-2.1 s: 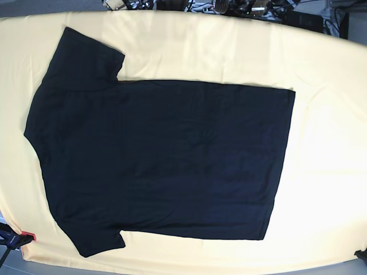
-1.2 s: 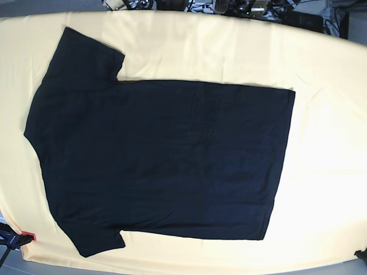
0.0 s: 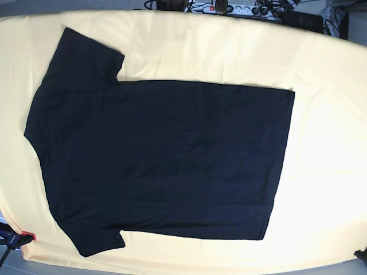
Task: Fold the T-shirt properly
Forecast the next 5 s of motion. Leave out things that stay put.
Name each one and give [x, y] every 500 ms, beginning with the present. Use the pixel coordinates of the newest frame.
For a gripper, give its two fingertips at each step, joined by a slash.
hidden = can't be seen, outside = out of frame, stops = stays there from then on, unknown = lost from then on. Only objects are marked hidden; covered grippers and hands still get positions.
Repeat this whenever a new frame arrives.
dark navy T-shirt: [153, 150] [153, 150] [153, 150] [153, 150] [153, 151] [153, 151] [153, 150] [154, 135] [157, 112] [157, 128] [157, 132]
robot's left gripper: outside [273, 25]/[273, 24] [276, 69]/[276, 68] [288, 101]/[280, 81] [268, 112]/[267, 108] [267, 114]/[267, 113] [271, 126]/[270, 124] [274, 91]/[274, 90] [284, 44]/[284, 43] [272, 99]/[272, 97] [268, 118]/[267, 116]
robot's right gripper: outside [85, 3]/[84, 4] [91, 48]/[90, 48] [97, 60]/[96, 61] [98, 58]/[96, 59] [94, 55]/[86, 61] [87, 61]/[85, 62] [77, 34]/[75, 36] [68, 10]/[66, 11] [68, 70]/[66, 72] [83, 97]/[81, 99]

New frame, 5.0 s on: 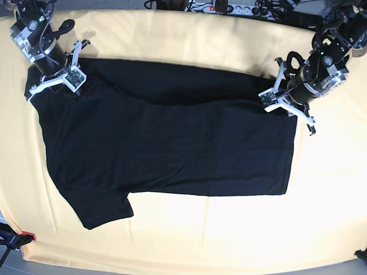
dark navy T-shirt: [157, 132] [157, 135] [157, 135] [157, 135] [157, 135] [157, 135] [157, 135] [157, 135] [157, 135] [156, 137] [155, 122]
robot's left gripper: [268, 118]/[267, 116] [276, 132]/[266, 115] [277, 104]/[271, 78] [279, 110]/[274, 85] [278, 116]/[274, 101] [272, 113]/[271, 110] [272, 113]/[271, 110] [271, 113]/[271, 110] [272, 113]/[271, 110] [272, 112]/[272, 111] [276, 101]/[276, 100]
robot's right gripper: [83, 97]/[81, 99] [80, 112]/[65, 124] [88, 76]/[71, 97] [85, 60]/[70, 82] [80, 68]/[65, 89] [76, 66]/[63, 83] [76, 62]/[63, 80] [78, 53]/[66, 73] [75, 61]/[63, 79] [61, 75]/[59, 78] [54, 72]/[53, 74]

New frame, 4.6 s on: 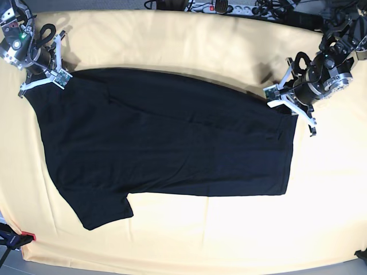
dark navy T-shirt: [156, 137] [155, 119] [154, 100] [154, 83] [155, 82] [155, 82] [155, 82] [155, 82] [158, 88] [163, 97] [163, 97]
robot's left gripper: [273, 116]/[273, 115] [277, 93]/[277, 91] [279, 48]/[279, 47] [281, 46]/[283, 21] [286, 77]/[284, 49] [318, 141]/[299, 123] [326, 141]/[307, 141] [285, 138]/[273, 140] [275, 144]/[274, 144] [282, 168]/[281, 168] [281, 168]/[280, 167]
robot's right gripper: [60, 75]/[58, 78] [52, 70]/[51, 72] [51, 32]/[49, 35] [55, 15]/[41, 39] [35, 57]/[17, 79] [22, 109]/outside [8, 116]/outside [8, 119]/outside [25, 130]/[1, 137] [56, 156]/[36, 158] [70, 153]/[56, 151]

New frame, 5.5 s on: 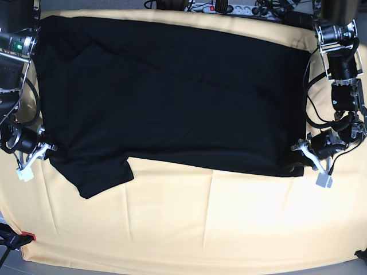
dark navy T-shirt: [164, 99] [166, 126] [161, 115] [155, 103] [154, 101] [154, 101] [154, 101] [154, 101] [155, 100] [158, 96] [159, 95]
robot's left gripper: [279, 171]/[278, 171] [278, 196]/[277, 196] [278, 168]/[278, 168] [277, 141]/[277, 141] [275, 128]/[267, 120] [273, 110]/[264, 102] stops
robot's right gripper: [67, 160]/[66, 160] [61, 188]/[60, 188] [59, 163]/[57, 163] [50, 147]/[48, 147] [55, 140]/[40, 144] [64, 164]/[47, 168] [71, 163]/[53, 164] [81, 158]/[64, 159] [82, 171]/[81, 171] [95, 133]/[94, 134] [105, 88]/[104, 89]

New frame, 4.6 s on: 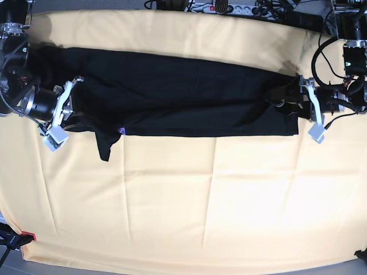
dark navy T-shirt: [159, 96] [159, 95] [159, 95] [159, 95] [159, 95] [159, 96] [160, 96] [170, 98] [196, 100] [193, 99] [177, 97]
robot's left gripper: [272, 110]/[264, 101] [272, 111]/[264, 102] [290, 114]/[281, 104] [321, 119]/[310, 109] [317, 118]/[307, 108] [309, 113]/[295, 110] [269, 103]/[260, 99] [277, 105]/[276, 105] [317, 113]/[316, 113] [286, 116]/[285, 115] [244, 106]/[243, 104]
robot's right gripper: [101, 122]/[100, 123] [97, 85]/[96, 86] [85, 72]/[84, 74] [71, 67]/[58, 89] [85, 102]/[85, 103] [85, 93]/[84, 93] [85, 95]/[84, 95] [95, 99]/[85, 105] [93, 116]/[83, 125] [101, 108]/[90, 115] [104, 107]/[93, 114]

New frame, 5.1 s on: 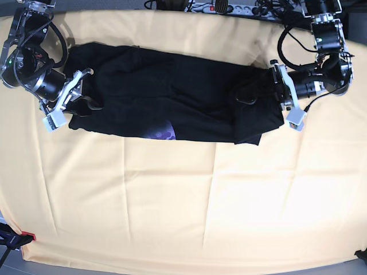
dark navy T-shirt: [173, 96] [166, 95] [163, 95] [163, 95] [164, 95] [164, 96] [163, 101] [115, 109] [146, 111] [158, 110] [170, 109]
robot's left gripper: [236, 102]/[235, 101] [226, 111]/[218, 98] [229, 125]/[229, 125] [237, 112]/[237, 112] [249, 112]/[249, 112] [248, 113]/[248, 113] [250, 120]/[249, 119] [272, 128]/[272, 128] [271, 121]/[271, 121] [270, 123]/[270, 123] [263, 113]/[263, 113]
robot's right gripper: [104, 107]/[93, 114] [104, 107]/[93, 114] [105, 108]/[95, 115] [68, 108]/[48, 110] [90, 93]/[79, 93] [114, 90]/[109, 92] [103, 107]/[100, 109] [59, 125]/[56, 126] [140, 125]/[137, 128] [227, 92]/[210, 121] [192, 151]/[192, 152]

